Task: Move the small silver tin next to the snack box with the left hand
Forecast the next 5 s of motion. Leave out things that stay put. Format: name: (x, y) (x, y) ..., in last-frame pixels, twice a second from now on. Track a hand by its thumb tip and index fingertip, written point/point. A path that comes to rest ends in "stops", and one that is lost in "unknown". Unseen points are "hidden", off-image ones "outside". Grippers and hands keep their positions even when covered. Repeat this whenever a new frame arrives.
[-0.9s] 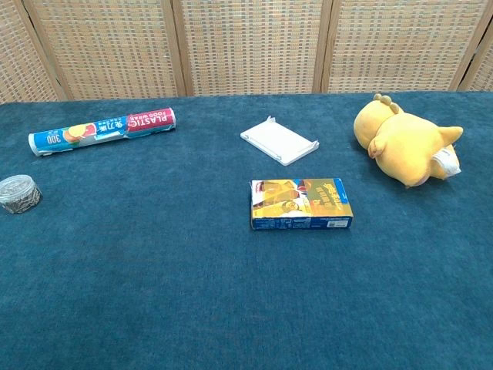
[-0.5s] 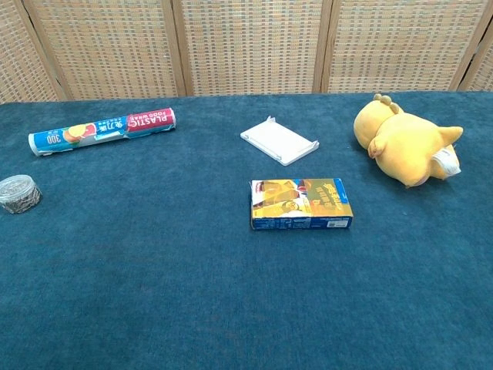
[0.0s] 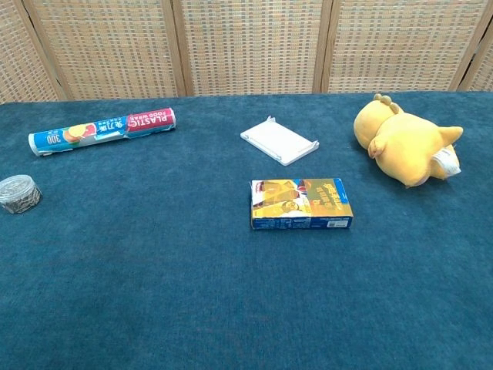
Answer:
small clear round tin of silver clips: (19, 193) (19, 193) (19, 193) (19, 193) (19, 193) (17, 198) (27, 177) (122, 165) (182, 186) (204, 194) (212, 203)
left robot hand: outside outside (0, 183)/(2, 145) (0, 193)/(11, 156) (1, 204)/(24, 169) (8, 211)/(32, 185) (20, 190)/(43, 163) (114, 180)/(139, 153) (174, 200)/(197, 172) (196, 208)/(218, 181) (204, 214)/(227, 183)

